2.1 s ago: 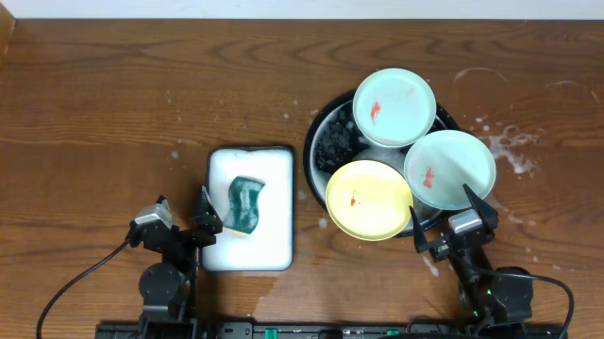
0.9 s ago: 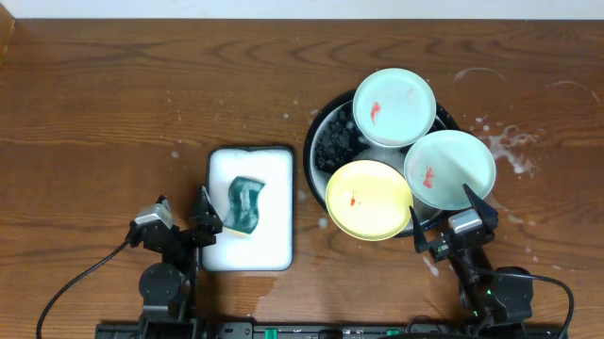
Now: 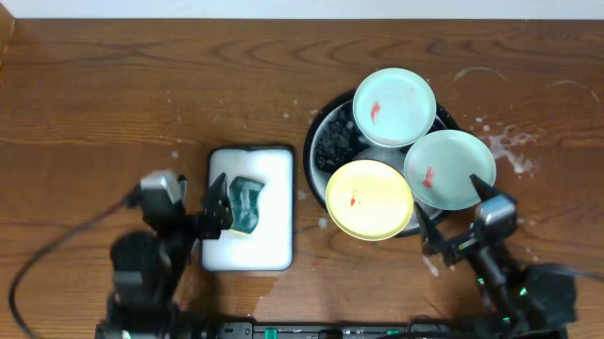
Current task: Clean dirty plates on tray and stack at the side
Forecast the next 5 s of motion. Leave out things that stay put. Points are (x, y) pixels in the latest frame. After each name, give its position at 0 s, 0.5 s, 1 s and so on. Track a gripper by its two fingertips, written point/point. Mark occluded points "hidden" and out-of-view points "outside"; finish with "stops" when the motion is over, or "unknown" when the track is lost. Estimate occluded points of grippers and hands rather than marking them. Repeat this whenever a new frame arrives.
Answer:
green and yellow sponge: (243, 205) (243, 205) (243, 206) (244, 207) (245, 210) (246, 206) (246, 183) (288, 179) (303, 179) (318, 179) (333, 179)
yellow plate: (369, 200) (369, 200) (369, 200) (369, 200) (369, 200) (369, 200) (369, 200) (367, 194) (365, 189) (362, 185) (360, 180)
robot's left gripper: (186, 177)/(224, 174) (213, 185)/(247, 174) (227, 204)/(256, 200) (248, 200)/(250, 200) (230, 196)/(259, 193) (247, 209)/(250, 208) (246, 173)/(249, 173) (286, 175)/(289, 175) (319, 167)/(322, 167) (358, 189)/(361, 189) (327, 171)/(330, 171)
robot's right gripper: (416, 202)/(468, 177) (404, 176)/(450, 162) (387, 181)/(426, 171) (388, 185)/(421, 178) (384, 186)/(423, 178) (388, 185)/(420, 179) (419, 198)/(438, 202) (407, 201)/(407, 201) (408, 189)/(408, 189) (404, 190)/(404, 190) (400, 192)/(400, 192)

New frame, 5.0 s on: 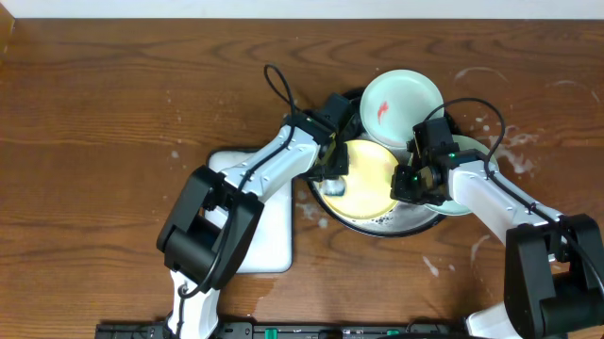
green and yellow sponge: (333, 179) (334, 180) (335, 180) (333, 181) (309, 176) (264, 186) (234, 211) (232, 215) stops
yellow plate: (360, 180) (360, 181) (361, 183) (361, 184) (361, 185) (367, 186) (375, 186) (383, 186) (374, 189) (370, 189) (374, 179)
robot's left gripper: (327, 171)/(330, 171) (366, 165)/(369, 165) (375, 177)/(378, 176) (328, 171)/(331, 172) (307, 159)/(310, 159) (248, 170)/(251, 170) (220, 200)/(242, 196) (213, 200)/(250, 193) stops
robot's right gripper: (400, 192)/(400, 192) (406, 192)/(406, 192) (407, 191)/(407, 191) (403, 192)/(403, 192) (405, 193)/(405, 193) (408, 195)/(408, 195) (423, 172)/(423, 172) (421, 168)/(421, 168) (408, 186)/(412, 185) (405, 201)/(413, 201) (411, 183)/(411, 183)

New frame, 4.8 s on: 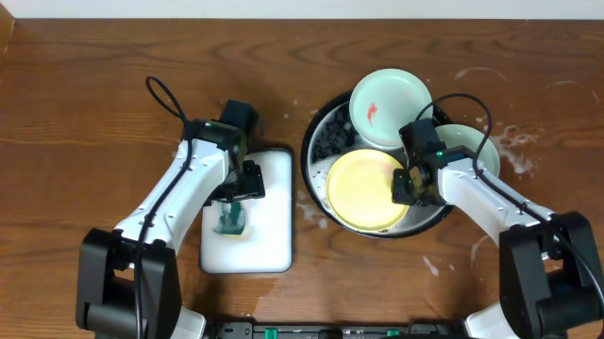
yellow plate: (368, 189) (383, 164) (388, 137) (384, 149) (382, 156) (383, 156) (402, 152) (433, 147) (463, 142) (509, 152) (542, 162)
robot's right gripper: (408, 195)/(408, 195) (429, 157)/(429, 157) (424, 135)/(424, 135) (405, 143)/(405, 143) (400, 147)/(400, 147) (401, 147)/(401, 147) (403, 146)/(403, 146) (427, 155)/(427, 155) (514, 157)/(514, 157) (591, 185)/(591, 185) (575, 177)/(584, 197)

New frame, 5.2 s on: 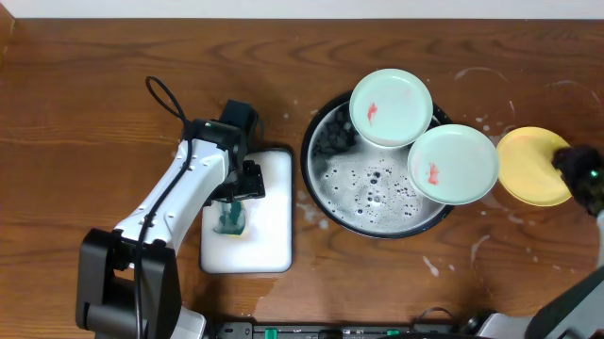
green and yellow sponge: (231, 216) (231, 216) (231, 216) (231, 216) (231, 216) (231, 216) (231, 216) (232, 215) (233, 215) (249, 221) (250, 222)
pale green plate: (454, 165) (453, 165) (448, 162) (413, 174) (389, 184) (384, 187) stops
rectangular tray of white foam: (247, 210) (247, 210) (247, 210) (247, 210) (247, 210) (247, 210) (247, 210) (249, 210) (250, 211) (261, 216) (261, 216)
robot's left gripper: (213, 200)/(250, 193) (213, 200)/(250, 194) (213, 200)/(250, 193) (213, 200)/(250, 193) (213, 200)/(250, 193) (215, 196)/(251, 189) (213, 199)/(250, 194) (222, 200)/(251, 197) (236, 200)/(239, 200) (240, 206)/(266, 202) (241, 215)/(256, 213)
robot's right gripper: (558, 148)/(572, 168) (492, 151)/(518, 161) (493, 175)/(493, 175) (469, 175)/(469, 175) (422, 189)/(438, 196) (421, 168)/(441, 167) (422, 178)/(423, 178) stops

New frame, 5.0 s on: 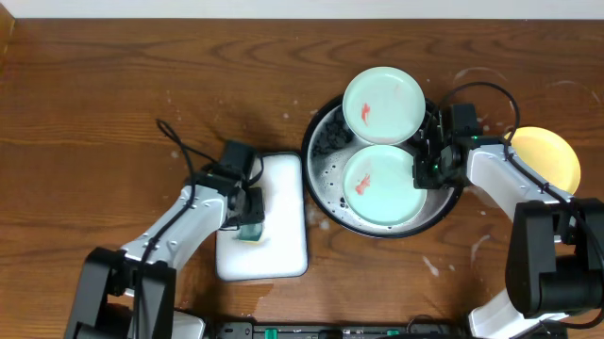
green and yellow sponge: (250, 222) (265, 212) (303, 190) (361, 194) (350, 186) (357, 180) (364, 173) (348, 175) (343, 191) (363, 193) (347, 190)
pale green plate: (384, 185) (383, 184) (379, 184) (377, 183) (372, 182) (369, 182) (367, 181) (365, 182) (363, 188) stops
pale green plate: (384, 106) (386, 106) (391, 105) (394, 106) (399, 107) (403, 108) (402, 108) (397, 109) (383, 110) stops
robot's left gripper: (241, 215)/(256, 213) (246, 206)/(249, 206) (310, 174)/(313, 175) (368, 184)/(371, 184) (343, 176)/(346, 176) (363, 164)/(366, 164) (367, 165)/(370, 164) (335, 158)/(338, 159) (342, 182)/(345, 183) (377, 187)/(381, 188) (329, 174)/(332, 174)
robot's right gripper: (422, 179)/(422, 179) (422, 180)/(422, 180) (418, 183)/(418, 183) (413, 184)/(413, 184) (410, 186)/(410, 186) (407, 186)/(407, 186) (408, 185)/(408, 185) (406, 186)/(406, 186) stops

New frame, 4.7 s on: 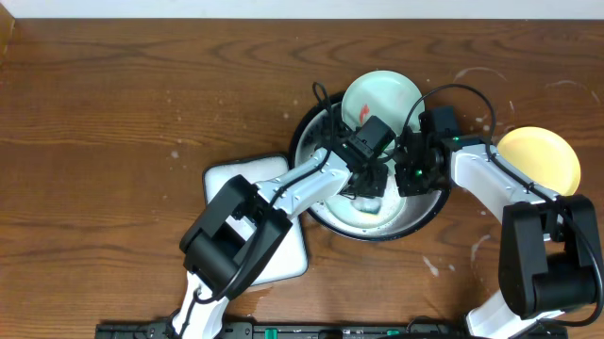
green and yellow sponge: (368, 195) (333, 186) (297, 184) (269, 204) (254, 221) stops
pale green plate: (364, 189) (362, 188) (361, 187) (366, 190) (370, 192) (372, 193) (374, 191) (386, 178) (391, 173) (396, 169) (401, 164)
robot's left gripper: (367, 186)/(370, 187) (323, 172)/(326, 173) (291, 166)/(294, 167) (258, 184)/(262, 184) (241, 202)/(264, 199) (227, 193)/(258, 189) (211, 189)/(252, 182) stops
robot's right gripper: (403, 187)/(403, 187) (401, 188)/(401, 188) (402, 188)/(402, 188) (415, 180)/(415, 180) (424, 176)/(428, 175) (409, 193)/(419, 193) (411, 185)/(411, 185) (427, 166)/(427, 166) (432, 154)/(432, 154) (419, 155)/(419, 155) (419, 155)/(419, 155)

